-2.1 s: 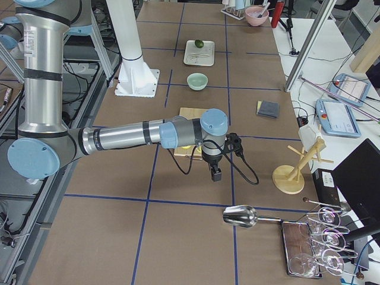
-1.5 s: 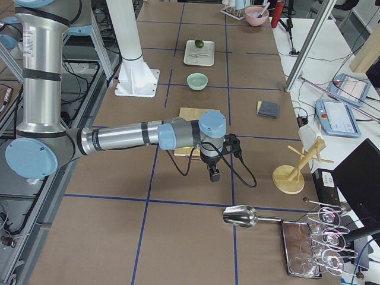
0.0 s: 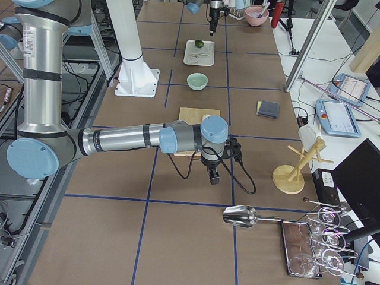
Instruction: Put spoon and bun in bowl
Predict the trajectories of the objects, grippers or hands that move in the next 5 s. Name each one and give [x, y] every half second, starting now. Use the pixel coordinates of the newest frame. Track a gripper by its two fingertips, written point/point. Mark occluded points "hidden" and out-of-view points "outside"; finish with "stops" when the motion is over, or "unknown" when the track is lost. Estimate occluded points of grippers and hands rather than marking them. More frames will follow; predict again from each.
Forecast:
white spoon: [199, 55] [199, 55] [199, 55] [199, 55] [199, 55] [200, 61] [200, 66] [201, 72] [202, 77] [203, 81] [203, 81]
robot's left gripper: [213, 33]/[210, 37] [207, 48]/[206, 52] [204, 51]/[204, 56] [204, 53]/[203, 57] [204, 54]/[203, 56] [205, 56]/[205, 56] [207, 63]/[207, 63] [206, 73]/[206, 73] [210, 74]/[210, 74] [209, 71]/[209, 73] [211, 56]/[210, 62]
robot's right gripper: [207, 161]/[212, 180] [207, 160]/[212, 179] [207, 160]/[212, 179] [207, 160]/[212, 179] [207, 160]/[212, 179] [207, 160]/[212, 179] [207, 158]/[212, 177] [206, 154]/[211, 173] [207, 146]/[212, 164] [207, 135]/[211, 152] [207, 115]/[208, 131]

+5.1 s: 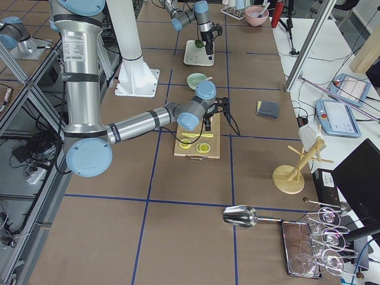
white bun: [208, 118] [208, 118] [208, 118] [208, 118] [208, 118] [208, 118] [208, 118] [209, 116] [209, 109] [205, 96] [202, 84]
robot's left gripper: [211, 55]/[210, 60] [211, 53]/[210, 58] [211, 53]/[210, 58] [211, 53]/[210, 58] [211, 53]/[210, 58] [211, 53]/[210, 58] [211, 53]/[209, 58] [211, 53]/[209, 58] [211, 53]/[209, 58] [211, 49]/[210, 55] [214, 46]/[213, 51]
robot's right gripper: [206, 113]/[207, 129] [207, 110]/[208, 123] [208, 111]/[208, 124] [205, 112]/[206, 124] [204, 114]/[205, 125] [205, 115]/[206, 125] [206, 114]/[207, 123] [207, 114]/[207, 121] [210, 106]/[211, 110] [209, 89]/[209, 93] [201, 79]/[201, 83]

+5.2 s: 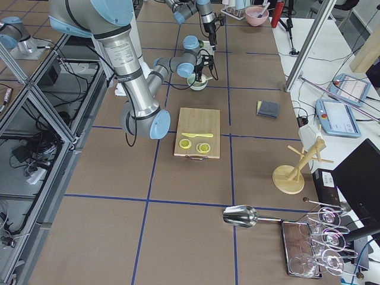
white bun: [201, 78] hidden hidden hidden hidden [192, 81] stops
robot's left gripper: [215, 45]/[214, 50] [215, 45]/[214, 50] [215, 44]/[213, 50] [220, 35]/[217, 41] [226, 13]/[221, 19] outside outside outside/[210, 0] outside outside/[210, 0] outside
robot's right gripper: [199, 76]/[199, 81] [197, 74]/[196, 80] [197, 71]/[197, 83] [206, 84]/[205, 96] [214, 109]/[216, 123] [218, 133]/[222, 149] [210, 153]/[216, 171] [202, 159]/[207, 179] [205, 159]/[206, 179] [210, 164]/[211, 184] [214, 165]/[215, 184]

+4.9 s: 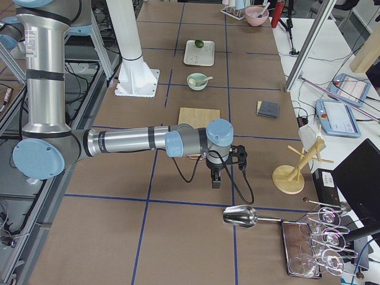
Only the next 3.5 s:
robot's right gripper: [214, 165]/[215, 184] [219, 165]/[220, 185] [221, 164]/[222, 184] [223, 161]/[225, 181] [221, 167]/[224, 187] [218, 174]/[223, 194] [216, 176]/[222, 196] [215, 177]/[220, 198]

